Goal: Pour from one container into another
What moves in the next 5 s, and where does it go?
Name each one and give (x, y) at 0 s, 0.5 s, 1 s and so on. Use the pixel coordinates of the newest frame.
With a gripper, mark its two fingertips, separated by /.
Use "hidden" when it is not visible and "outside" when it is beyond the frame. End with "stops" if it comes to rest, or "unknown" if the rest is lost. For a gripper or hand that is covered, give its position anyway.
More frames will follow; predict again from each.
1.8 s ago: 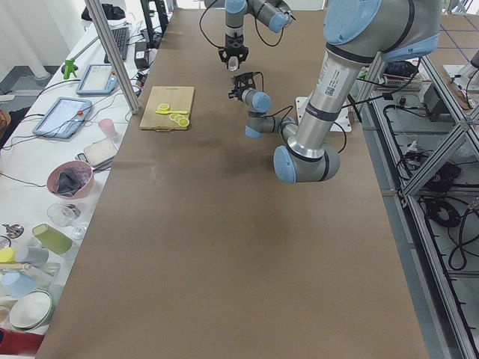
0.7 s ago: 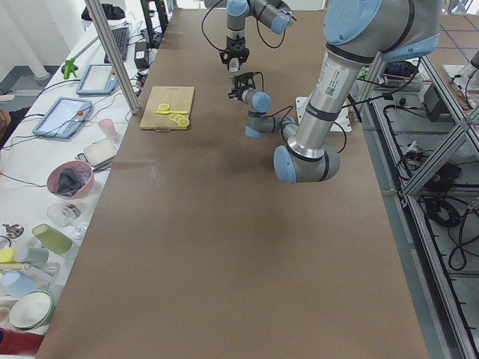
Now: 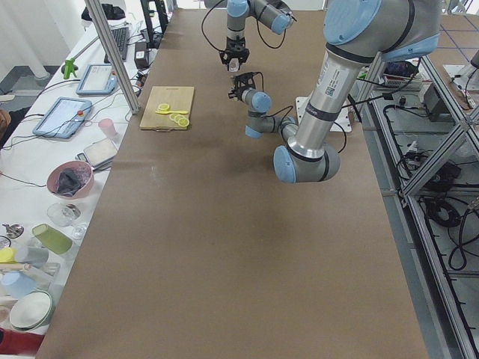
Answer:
small clear glass: (234, 65) (233, 65) (233, 65) (233, 65) (232, 65) (232, 64) (232, 64) (231, 61) (229, 56) (228, 51) (225, 43)
robot's right gripper: (239, 71)/(230, 72) (239, 71)/(230, 72) (239, 71)/(229, 72) (238, 70)/(229, 71) (238, 70)/(229, 71) (238, 70)/(229, 71) (238, 70)/(229, 71) (239, 69)/(229, 70) (238, 67)/(228, 67) (234, 61)/(225, 61) (232, 50)/(222, 49)

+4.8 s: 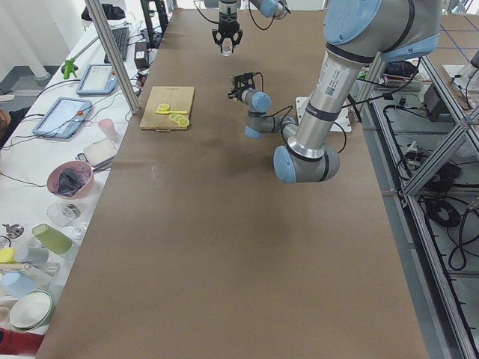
small clear glass: (227, 48) (224, 38) (221, 29) (220, 23) (221, 22) (222, 21) (222, 21) (221, 23) (220, 23) stops
steel jigger: (234, 87) (233, 86) (232, 86) (229, 88) (223, 91) (217, 95) (214, 98) (213, 99) (212, 102) (209, 108) (204, 117)
robot's left gripper: (233, 90)/(237, 89) (233, 90)/(237, 89) (232, 90)/(235, 89) (226, 88)/(230, 88) (214, 92)/(217, 91) (209, 96)/(212, 96) (210, 99)/(213, 99) (209, 100)/(212, 99) (208, 103)/(211, 102) (206, 111)/(209, 109) (198, 125)/(201, 123)
robot's right gripper: (233, 55)/(224, 55) (229, 45)/(220, 44) (227, 37)/(218, 37) (225, 29)/(217, 29) (224, 27)/(216, 27) (227, 27)/(219, 27) (227, 29)/(219, 28) (226, 31)/(219, 30) (224, 31)/(217, 30) (223, 31)/(216, 29) (222, 34)/(215, 32)

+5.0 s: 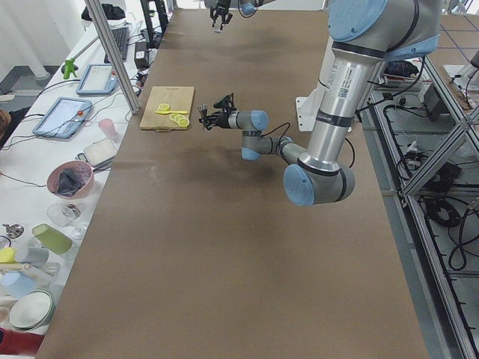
small clear glass: (218, 25) (220, 34) (222, 42) (224, 49) (226, 56) (226, 58) (226, 59) (226, 59) (229, 59) (231, 59) (233, 58)
steel jigger: (204, 117) (203, 128) (202, 139) (205, 145) (209, 149) (212, 149) (213, 149) (215, 148) (215, 157) (215, 162) (215, 165)
robot's left gripper: (198, 126)/(200, 124) (191, 137)/(193, 134) (197, 144)/(198, 141) (201, 152)/(203, 149) (206, 156)/(207, 153) (207, 154)/(208, 151) (206, 152)/(207, 149) (210, 155)/(210, 152) (210, 164)/(211, 161) (210, 168)/(210, 164) (210, 170)/(210, 166)
robot's right gripper: (222, 35)/(215, 32) (223, 41)/(217, 38) (225, 49)/(219, 47) (228, 57)/(221, 55) (228, 63)/(222, 60) (229, 64)/(222, 62) (228, 65)/(222, 62) (229, 65)/(223, 62) (232, 65)/(225, 63) (235, 64)/(228, 62) (237, 64)/(229, 62)

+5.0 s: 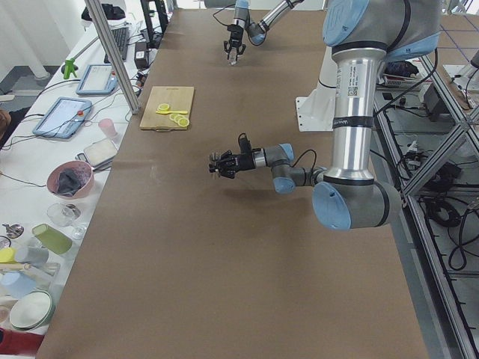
robot's left gripper: (210, 170)/(210, 166) (209, 172)/(209, 169) (209, 173)/(208, 169) (208, 172)/(208, 169) (208, 172)/(208, 169) (210, 172)/(209, 169) (210, 171)/(210, 168) (211, 172)/(210, 169) (211, 172)/(211, 167) (213, 173)/(212, 164) (218, 174)/(217, 159)
robot's right gripper: (237, 64)/(230, 62) (237, 64)/(230, 62) (237, 63)/(229, 62) (238, 63)/(228, 61) (237, 61)/(226, 59) (233, 53)/(220, 50) (231, 44)/(218, 40) (230, 39)/(218, 34) (225, 35)/(215, 27) (223, 26)/(217, 17) (231, 19)/(227, 11)

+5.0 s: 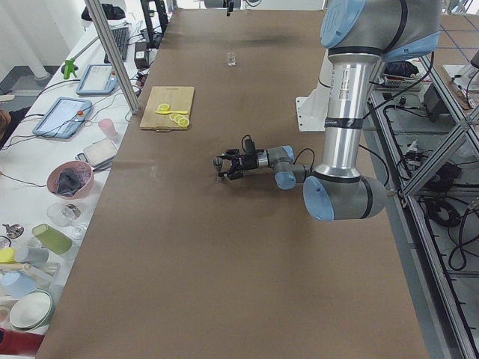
robot's left gripper: (219, 174)/(217, 159) (227, 171)/(227, 156) (235, 167)/(235, 151) (238, 159)/(239, 144) (237, 142)/(241, 128) (220, 122)/(228, 110) (206, 122)/(217, 113) (195, 147)/(209, 137) (196, 182)/(208, 166) (212, 218)/(219, 197) (222, 249)/(223, 224)
robot's right gripper: (231, 18)/(228, 11) (238, 16)/(239, 10) (239, 14)/(239, 8) (238, 11)/(238, 5) stops

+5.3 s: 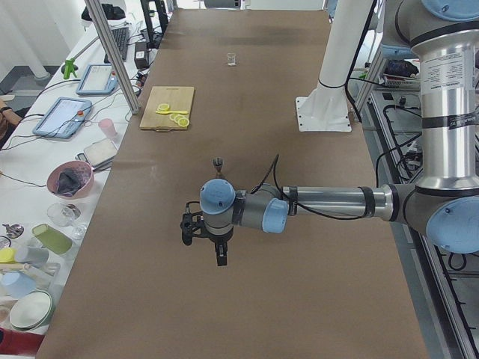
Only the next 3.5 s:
robot's left gripper: (222, 259)/(221, 233) (225, 262)/(223, 236) (242, 267)/(238, 240) (234, 265)/(231, 238) stops

